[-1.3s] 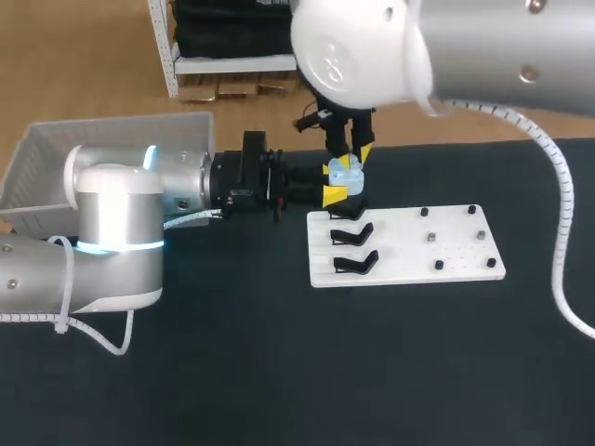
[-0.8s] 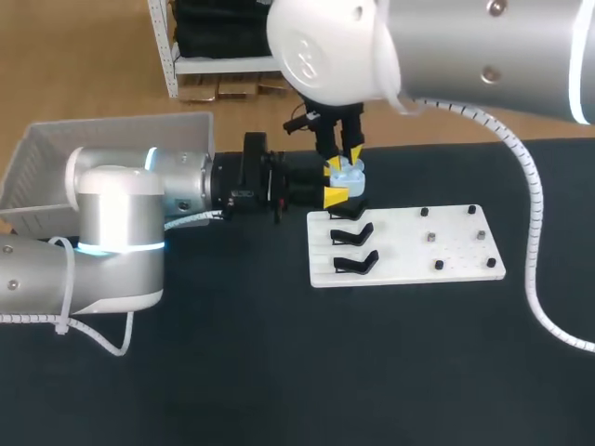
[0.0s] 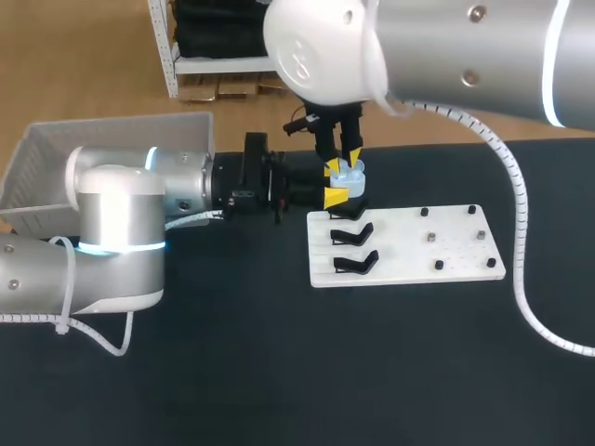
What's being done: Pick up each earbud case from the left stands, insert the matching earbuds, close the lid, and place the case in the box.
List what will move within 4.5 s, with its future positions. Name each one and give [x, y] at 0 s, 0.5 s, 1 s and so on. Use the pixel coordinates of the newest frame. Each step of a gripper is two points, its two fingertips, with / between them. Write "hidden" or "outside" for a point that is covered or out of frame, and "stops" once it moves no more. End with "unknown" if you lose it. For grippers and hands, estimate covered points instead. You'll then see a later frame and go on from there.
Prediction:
robot's right gripper: [340, 171]/[349, 166] [340, 171]/[349, 167] [340, 174]/[349, 170] [339, 175]/[348, 171] [334, 179]/[348, 173] [324, 153]/[374, 141] [359, 147]/[415, 143] [360, 162]/[415, 158] [363, 174]/[418, 170] [391, 148]/[447, 149]

